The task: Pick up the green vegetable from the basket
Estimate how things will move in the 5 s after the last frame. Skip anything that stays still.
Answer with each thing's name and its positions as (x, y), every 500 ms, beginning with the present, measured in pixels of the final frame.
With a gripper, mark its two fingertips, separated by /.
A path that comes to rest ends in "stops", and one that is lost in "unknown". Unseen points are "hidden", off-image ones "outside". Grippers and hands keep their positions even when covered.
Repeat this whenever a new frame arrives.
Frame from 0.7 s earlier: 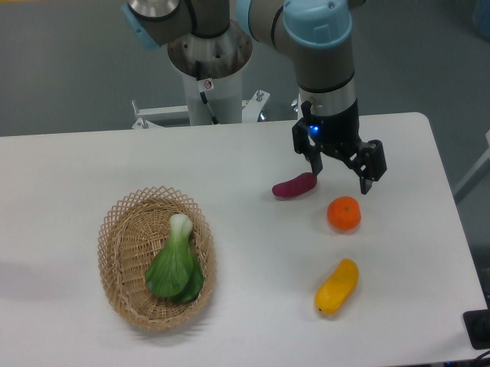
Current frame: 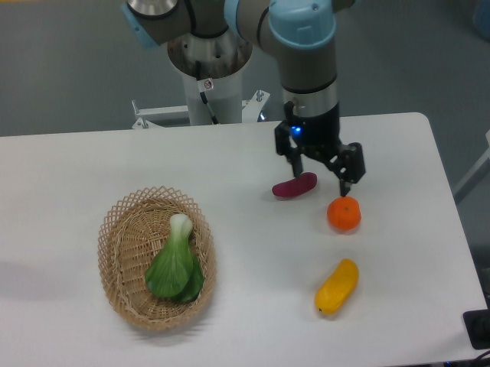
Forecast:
green bok choy: (175, 265) (175, 265) (175, 265) (175, 265) (175, 265) (175, 265) (175, 265) (175, 265) (186, 272) (197, 280) (217, 281)
gripper: (347, 191)/(304, 173) (282, 211)/(239, 196) (218, 227)/(178, 212) (192, 237)/(153, 222) (190, 243)/(152, 228) (196, 242)/(159, 228) (196, 243)/(160, 229) (190, 243)/(168, 235) (187, 244)/(171, 238) (195, 249)/(176, 243) (237, 258)/(215, 252)

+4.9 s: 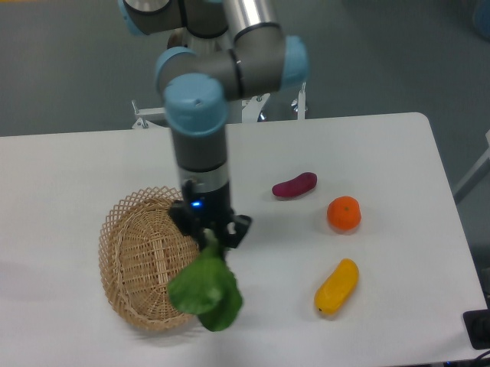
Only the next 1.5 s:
green bok choy: (206, 286) (255, 263) (304, 240) (354, 216)
gripper: (221, 256)/(199, 250) (314, 230)/(292, 223) (371, 192)/(350, 183) (372, 192)/(351, 183)

